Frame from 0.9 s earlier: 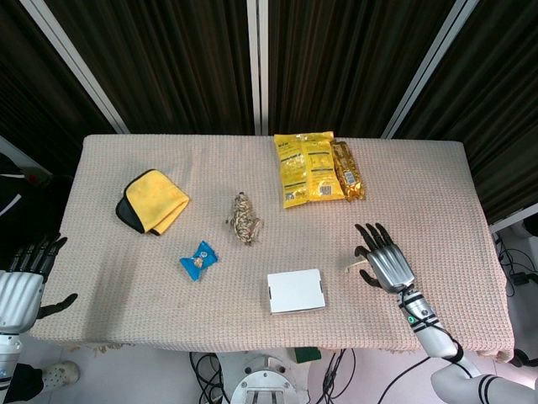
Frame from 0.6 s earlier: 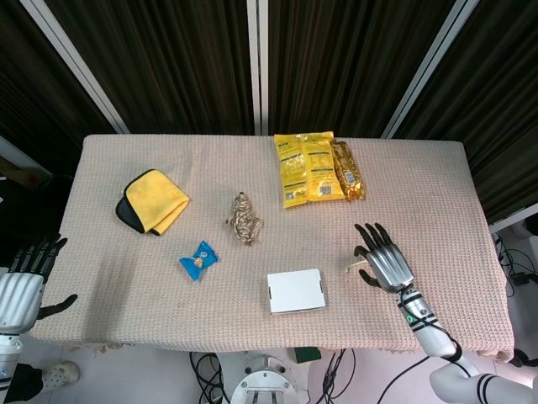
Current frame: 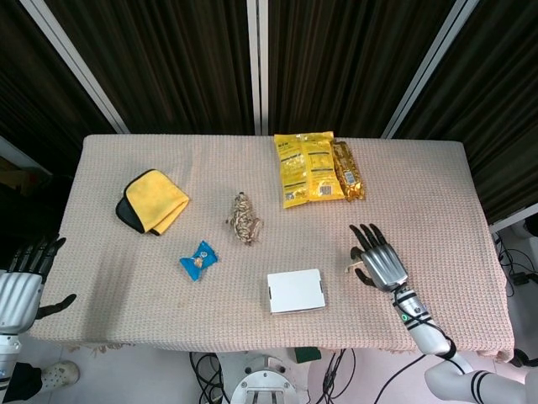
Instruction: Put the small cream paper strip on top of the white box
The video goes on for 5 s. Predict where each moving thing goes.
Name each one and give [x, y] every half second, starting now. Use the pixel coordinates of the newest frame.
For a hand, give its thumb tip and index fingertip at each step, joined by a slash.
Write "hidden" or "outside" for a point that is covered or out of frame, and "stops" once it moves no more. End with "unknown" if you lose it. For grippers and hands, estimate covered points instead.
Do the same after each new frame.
small cream paper strip: [356, 265] [356, 265] [356, 265] [356, 265] [357, 262] [342, 265] [322, 286] [313, 292] [311, 292] [307, 294] [303, 292]
left robot hand: [75, 295]/[65, 239] [74, 295]/[64, 239] [74, 295]/[63, 239] [74, 295]/[63, 239] [73, 295]/[63, 239] [72, 295]/[61, 239] [72, 295]/[61, 238] [69, 296]/[56, 238] stops
right robot hand: [356, 269]/[352, 258] [355, 267]/[353, 259] [355, 267]/[354, 261] [356, 266]/[355, 261] [356, 262]/[355, 259] [338, 266]/[337, 263] [321, 287]/[318, 283] [313, 292]/[311, 288] [311, 291]/[308, 288] [307, 293]/[304, 289] [305, 293]/[298, 286]

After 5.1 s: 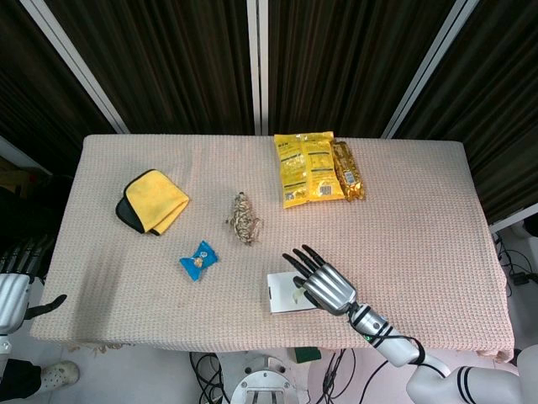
right robot hand: [305, 293]/[298, 286] [306, 294]/[288, 274] [319, 299]/[303, 290] [310, 306]/[294, 296] [307, 306]/[291, 298] [305, 308]/[290, 299] [304, 308]/[290, 300] [302, 307]/[288, 299] [301, 307]/[286, 297] [304, 304]/[289, 295] [308, 304]/[293, 295]

